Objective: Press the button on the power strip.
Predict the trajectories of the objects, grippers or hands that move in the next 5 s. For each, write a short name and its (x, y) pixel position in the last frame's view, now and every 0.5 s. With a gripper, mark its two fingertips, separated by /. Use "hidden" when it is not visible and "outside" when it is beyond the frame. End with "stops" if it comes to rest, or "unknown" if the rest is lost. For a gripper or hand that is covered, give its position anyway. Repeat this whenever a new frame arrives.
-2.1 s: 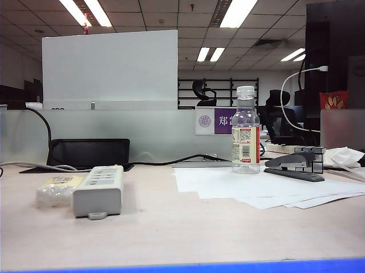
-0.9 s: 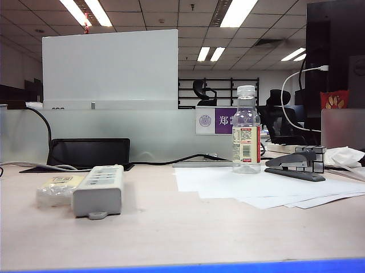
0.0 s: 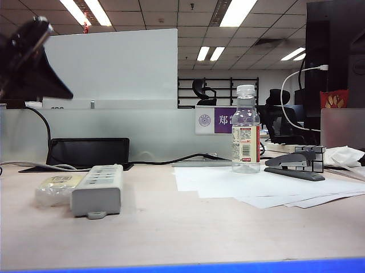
left gripper: (71, 98)/(72, 96) (105, 132)/(106, 130) (102, 153)/(104, 151) (106, 162)/(107, 160) (104, 161)/(105, 159) (111, 166)/(113, 164) (113, 167)/(115, 165) (112, 167)/(113, 165) (109, 167)/(111, 165) stops
right gripper: (351, 50)/(350, 46) (340, 68)/(338, 64) (320, 76)/(318, 71) (282, 75)/(280, 70) (281, 65)/(278, 59) stops

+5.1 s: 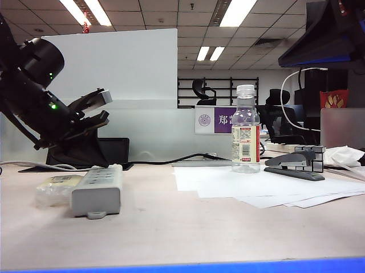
left gripper: (107, 167)/(108, 165) (106, 168)/(107, 166) (106, 168)/(107, 166) (107, 168)/(109, 166) (109, 117)/(110, 115) (104, 114)/(105, 112) (97, 125)/(98, 122) (65, 69)/(67, 67) outside outside outside
right gripper: (281, 65)/(278, 60) (281, 65)/(278, 60) (281, 65)/(278, 60) (281, 65)/(278, 60) (280, 65)/(278, 60) (285, 66)/(283, 61) (292, 67)/(290, 62) outside outside outside outside

